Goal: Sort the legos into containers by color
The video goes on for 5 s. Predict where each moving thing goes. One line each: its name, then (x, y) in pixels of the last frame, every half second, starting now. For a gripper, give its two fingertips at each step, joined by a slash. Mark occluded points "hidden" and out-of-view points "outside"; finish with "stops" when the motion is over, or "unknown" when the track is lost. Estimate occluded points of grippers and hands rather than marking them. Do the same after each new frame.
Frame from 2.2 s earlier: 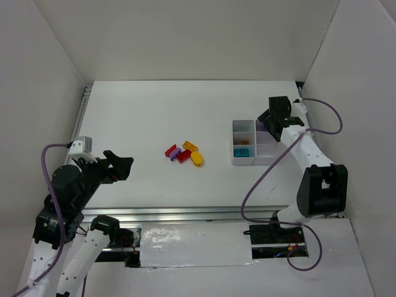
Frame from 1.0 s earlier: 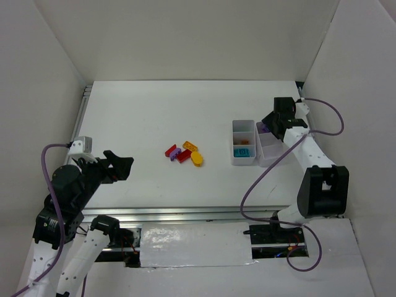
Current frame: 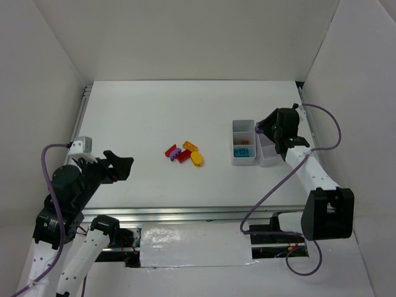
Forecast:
purple rounded lego brick: (260, 129) (250, 124) (209, 135) (190, 154) (177, 168) (179, 170) (179, 170) (179, 169) (180, 166) (178, 155) (178, 155)
robot's left gripper: (111, 159)/(132, 158) (114, 159)/(134, 158) (151, 144)/(162, 150) (166, 144)/(168, 153) (175, 157)/(168, 170) (181, 159)/(179, 165) (182, 158)/(179, 165) (183, 160)/(180, 168) (183, 155)/(182, 162) (176, 147)/(181, 149) (175, 150)/(181, 150)
robot's right gripper: (260, 123)/(268, 130) (249, 120)/(257, 124) (207, 134)/(213, 134) (186, 154)/(189, 146) (180, 172)/(178, 161) (181, 174)/(179, 162) (181, 174)/(179, 161) (180, 173)/(179, 161) (180, 176)/(179, 156) (172, 156)/(188, 140) (171, 158)/(187, 143)

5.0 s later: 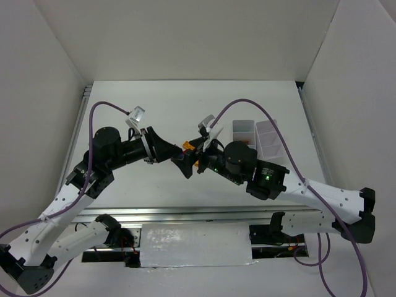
robot's left gripper: (175, 149)/(181, 149) (174, 149)/(180, 148) (173, 148)/(180, 148) (125, 129)/(146, 124) (119, 158)/(142, 156) (123, 158)/(144, 158) (127, 158)/(148, 160) stops
robot's right gripper: (172, 157)/(188, 142) (164, 161)/(179, 148) (171, 157)/(178, 151) (212, 128)/(220, 129) (267, 121)/(270, 128) (271, 123)/(273, 131) (270, 119)/(272, 126) (269, 124)/(271, 131) (268, 122)/(269, 129) (268, 123)/(268, 132) (267, 119)/(267, 132)

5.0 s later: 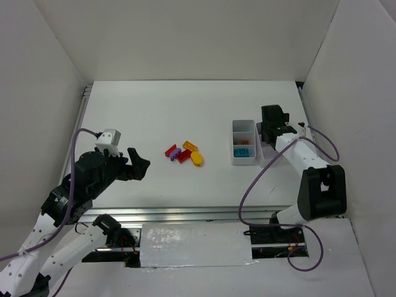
red curved lego brick: (171, 150) (171, 150) (171, 150) (171, 150) (171, 150) (171, 151) (171, 152) (171, 152) hidden (170, 158) (168, 163)
robot's left gripper: (128, 159)/(149, 161) (127, 158)/(148, 160) (112, 161)/(134, 157) (108, 162)/(131, 156) (107, 162)/(130, 156) (110, 162)/(132, 157) (111, 161)/(134, 157) stops
robot's right gripper: (267, 119)/(267, 132) (259, 121)/(262, 131) (209, 123)/(223, 131) (176, 143)/(194, 144) (162, 151)/(179, 151) (165, 158)/(183, 151) (167, 156)/(181, 145) (165, 159)/(177, 146) (167, 159)/(176, 148) (167, 158)/(175, 149) (172, 163)/(180, 154)

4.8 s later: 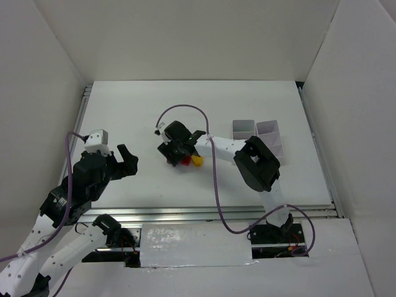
flat purple lego piece: hidden hidden hidden hidden (167, 168) (170, 171) (176, 175) (177, 179) (186, 170) (192, 159) hidden
red curved lego brick: (171, 160) (164, 167) (161, 170) (162, 166) (162, 162) (165, 163) (169, 168) (170, 171) (165, 166) (152, 159) (141, 158)
robot's left gripper: (114, 160)/(136, 157) (119, 162)/(140, 157) (145, 164)/(160, 159) (158, 169)/(168, 167) (162, 169)/(167, 169) (160, 163)/(165, 165) (170, 171)/(172, 177) (171, 175)/(172, 181) (170, 175)/(169, 182) (151, 156)/(157, 159) (138, 163)/(146, 166)
robot's right gripper: (170, 162)/(178, 153) (166, 167)/(174, 156) (156, 181)/(164, 166) (158, 174)/(167, 159) (158, 175)/(167, 160) (176, 176)/(189, 154) (171, 178)/(176, 162) (174, 176)/(175, 169) (180, 177)/(180, 170) (209, 129)/(216, 128) (258, 110)/(265, 111)

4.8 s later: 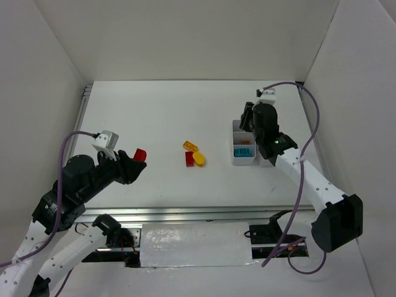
red curved lego brick: (140, 156) (142, 160) (143, 161) (143, 162) (143, 162) (159, 168) (172, 179) (175, 178) (177, 176) (210, 145) (235, 134)
robot's left gripper: (138, 160)/(146, 163) (140, 164)/(148, 167) (142, 165)/(149, 169) (142, 165)/(149, 169) (141, 165)/(148, 169) (158, 170)/(163, 176) (174, 181)/(173, 189) (176, 180)/(176, 188) (176, 181)/(175, 189) (154, 156)/(169, 165) (124, 157)/(146, 158)
robot's right gripper: (243, 116)/(250, 117) (262, 111)/(269, 112) (261, 116)/(267, 116) (262, 119)/(269, 120) (257, 118)/(276, 122) (234, 111)/(249, 111) (190, 179)/(188, 164) (178, 182)/(176, 172) (173, 180)/(172, 176) (195, 144)/(200, 140) (258, 133)/(265, 135)

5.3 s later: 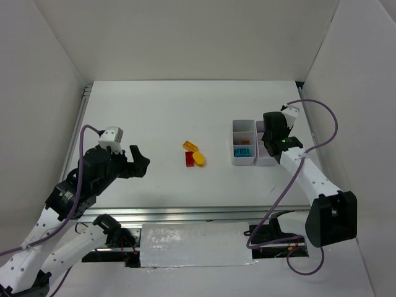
robot's right gripper: (271, 136)/(278, 139) (267, 135)/(274, 138) (262, 132)/(276, 137) (225, 129)/(243, 132) (174, 163)/(188, 161) (179, 167)/(193, 165) (183, 165)/(197, 164) (181, 165)/(194, 164) (182, 162)/(193, 161) (185, 162)/(192, 161) (192, 141)/(200, 141)

